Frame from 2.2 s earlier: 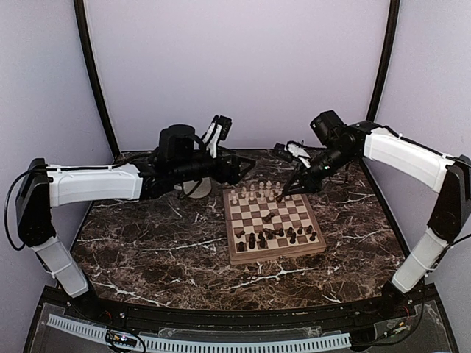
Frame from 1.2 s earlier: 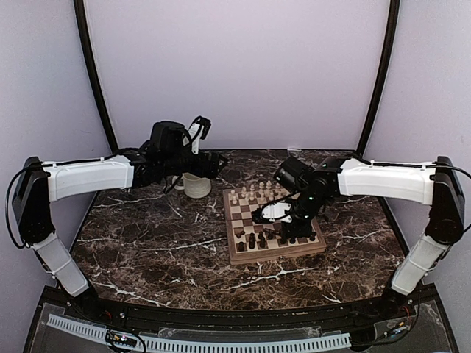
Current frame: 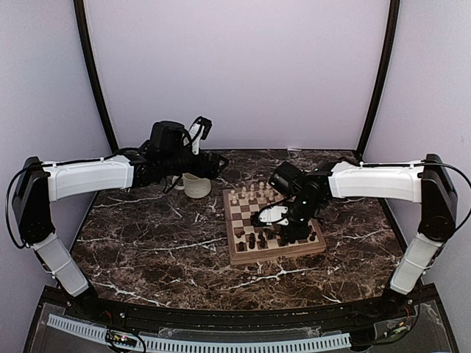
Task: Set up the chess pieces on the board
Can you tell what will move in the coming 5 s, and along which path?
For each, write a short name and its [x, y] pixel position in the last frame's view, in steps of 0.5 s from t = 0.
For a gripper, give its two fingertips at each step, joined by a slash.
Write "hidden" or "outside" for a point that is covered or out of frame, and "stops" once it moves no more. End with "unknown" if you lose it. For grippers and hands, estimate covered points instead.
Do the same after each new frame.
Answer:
dark chess piece: [274, 232] [274, 232] [274, 232] [274, 232] [274, 232] [276, 232] [277, 232] [278, 231] [280, 229] [280, 227] [275, 216]
robot's right gripper: [283, 242]/[284, 231] [273, 212]/[275, 205] [266, 221]/[268, 213] [264, 226]/[266, 217] [267, 229]/[269, 220] [268, 232]/[269, 222] [269, 231]/[270, 221] [269, 231]/[272, 221] [272, 226]/[273, 222] [272, 224]/[273, 221] [266, 212]/[267, 209]

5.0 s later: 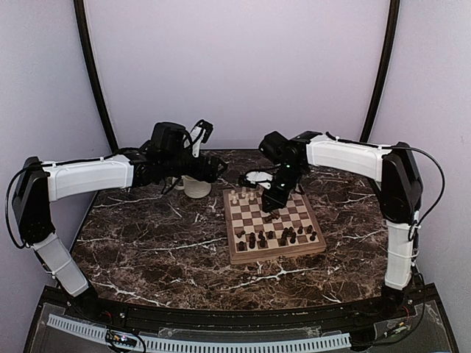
dark chess piece: [274, 215] [276, 178] [274, 150] [271, 151] [269, 168] [268, 185] [268, 191] [269, 195] [272, 210] [272, 232] [272, 239]
robot's left gripper: [205, 159]/[227, 167] [218, 163]/[235, 169] [265, 156]/[276, 160] [276, 152]/[279, 153] [273, 166]/[275, 167] [268, 185]/[270, 189] [268, 190]/[270, 194] [265, 188]/[269, 197] [221, 169]/[236, 187] [213, 167]/[230, 181] [214, 167]/[230, 180]
robot's right gripper: [265, 210]/[267, 208] [274, 156]/[275, 154] [267, 140]/[269, 138] [266, 141]/[267, 139] [277, 138]/[281, 131] [270, 176]/[271, 168] [266, 183]/[266, 178] [266, 184]/[266, 182] [273, 216]/[273, 214] [271, 233]/[271, 230] [271, 236]/[271, 233]

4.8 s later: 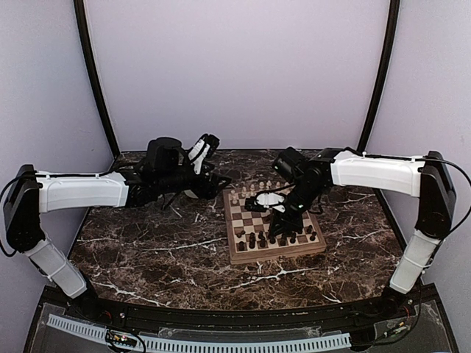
dark chess piece: [272, 238] [272, 239] [272, 240] [272, 240] [272, 241] [278, 233] [295, 209] [303, 231] [302, 234] stops
robot's right gripper: [271, 235]/[271, 232] [270, 238]/[270, 235] [270, 237]/[270, 234] [270, 238]/[270, 235] [270, 239]/[271, 235] [269, 235]/[270, 232] [295, 202]/[295, 199] [305, 228]/[306, 226] [303, 230]/[304, 227] [303, 234]/[304, 231] [302, 235]/[304, 229]

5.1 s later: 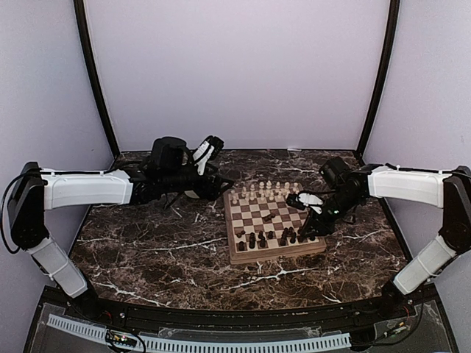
robot's left gripper: [217, 170]/[233, 183] [231, 173]/[244, 184] [231, 178]/[243, 188] [230, 179]/[243, 190] [230, 180]/[243, 191] [231, 180]/[243, 191] [231, 180]/[243, 191] [231, 180]/[243, 191] [245, 183]/[254, 191] [266, 201]/[274, 209] [264, 215]/[271, 223]
robot's right gripper: [302, 235]/[304, 229] [292, 213]/[294, 206] [290, 224]/[291, 217] [288, 228]/[289, 220] [285, 231]/[286, 224] [285, 232]/[286, 225] [282, 230]/[283, 224] [282, 229]/[282, 223] [291, 202]/[292, 196] [313, 184]/[317, 179] [313, 185]/[317, 180]

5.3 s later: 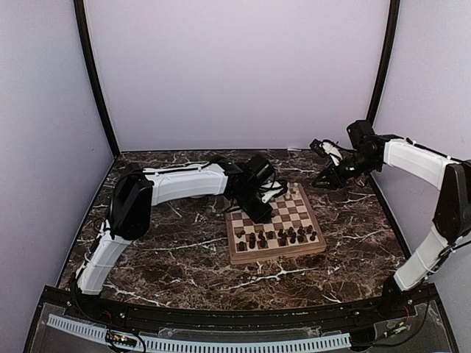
dark brown chess piece: [269, 217] [270, 213] [276, 191] [282, 189] [283, 188] [284, 190] [287, 191] [301, 200] [304, 222] [303, 230] hidden
robot's left gripper: [264, 217]/[268, 222] [266, 213]/[269, 217] [270, 188]/[274, 191] [275, 188]/[278, 192] [279, 191]/[281, 195] [280, 193]/[282, 197] [277, 189]/[283, 199] [296, 185]/[303, 195] [302, 220]/[306, 227] [304, 225]/[307, 231] [302, 233]/[304, 236]
robot's right gripper: [313, 185]/[317, 180] [313, 180]/[317, 175] [304, 179]/[307, 176] [290, 191]/[291, 190] [287, 186]/[287, 187] [286, 189]/[286, 189] [288, 189]/[288, 189] [305, 193]/[306, 192] [311, 190]/[313, 188] stops

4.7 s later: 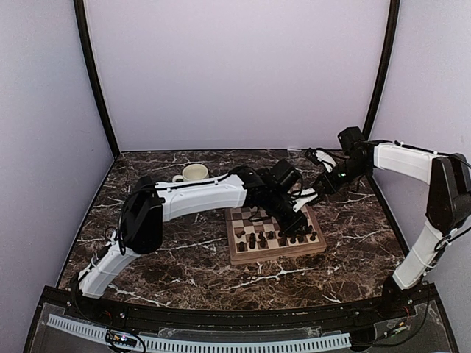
dark chess piece: [301, 238] [301, 236] [298, 216] [277, 233] [275, 236] [274, 240] stops
robot's left gripper: [303, 227]/[307, 233] [304, 231]/[306, 234] [299, 210]/[301, 213] [275, 229]/[277, 233] [277, 231]/[279, 235] [276, 236]/[278, 240] [275, 236]/[277, 242] [268, 232]/[273, 241] [242, 161]/[250, 168] [239, 172]/[247, 177] [240, 172]/[248, 177]
robot's right gripper: [312, 190]/[314, 188] [312, 190]/[314, 188] [312, 191]/[314, 189] [312, 190]/[314, 189] [312, 190]/[314, 189] [312, 190]/[314, 189] [312, 190]/[314, 189] [314, 192]/[316, 190] [309, 219]/[310, 216] [306, 236]/[306, 232] [305, 237]/[305, 233]

